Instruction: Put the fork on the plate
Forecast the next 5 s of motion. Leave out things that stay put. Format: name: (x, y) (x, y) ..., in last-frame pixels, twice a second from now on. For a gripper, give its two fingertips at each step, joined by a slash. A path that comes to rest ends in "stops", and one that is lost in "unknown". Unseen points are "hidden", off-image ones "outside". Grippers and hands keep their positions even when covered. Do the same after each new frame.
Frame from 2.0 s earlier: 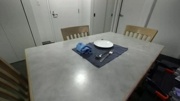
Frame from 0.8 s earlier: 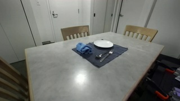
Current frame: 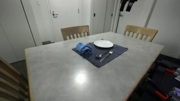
gripper: (121, 11)/(127, 11) (121, 13)/(127, 14) (117, 19)/(125, 20) (111, 27)/(118, 30) (106, 37)/(114, 40) (105, 38)/(113, 42) (107, 45)/(117, 48) (109, 50)/(119, 53) (108, 55)/(118, 58) (106, 55)/(116, 58) (106, 54)/(115, 58)

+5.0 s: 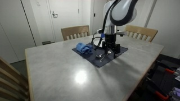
silver fork: (106, 56) (106, 56) (105, 56) (107, 56) (107, 54) (107, 53) (108, 50) (107, 47) (107, 46) (108, 45) (106, 44)
gripper: (106, 54)/(115, 58) (104, 56)/(112, 59) (103, 56)/(109, 58) (105, 56)/(106, 57) (105, 57)/(106, 57) (106, 56)/(107, 56) (106, 51)/(107, 51) (106, 47)/(107, 47) (106, 46)/(107, 47) (107, 45)/(108, 46) (106, 44)/(107, 44)

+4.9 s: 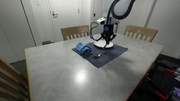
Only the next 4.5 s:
silver fork: (107, 44) (105, 45) (104, 44) (104, 45) (104, 46) stops
gripper: (107, 44)/(108, 44) (103, 46)/(104, 46) (103, 45)/(104, 45) (104, 46)/(105, 46) (104, 47)/(105, 47) (104, 47)/(105, 47) (105, 47)/(106, 47) (104, 48)/(107, 48) (102, 47)/(110, 45) (101, 44)/(110, 43)

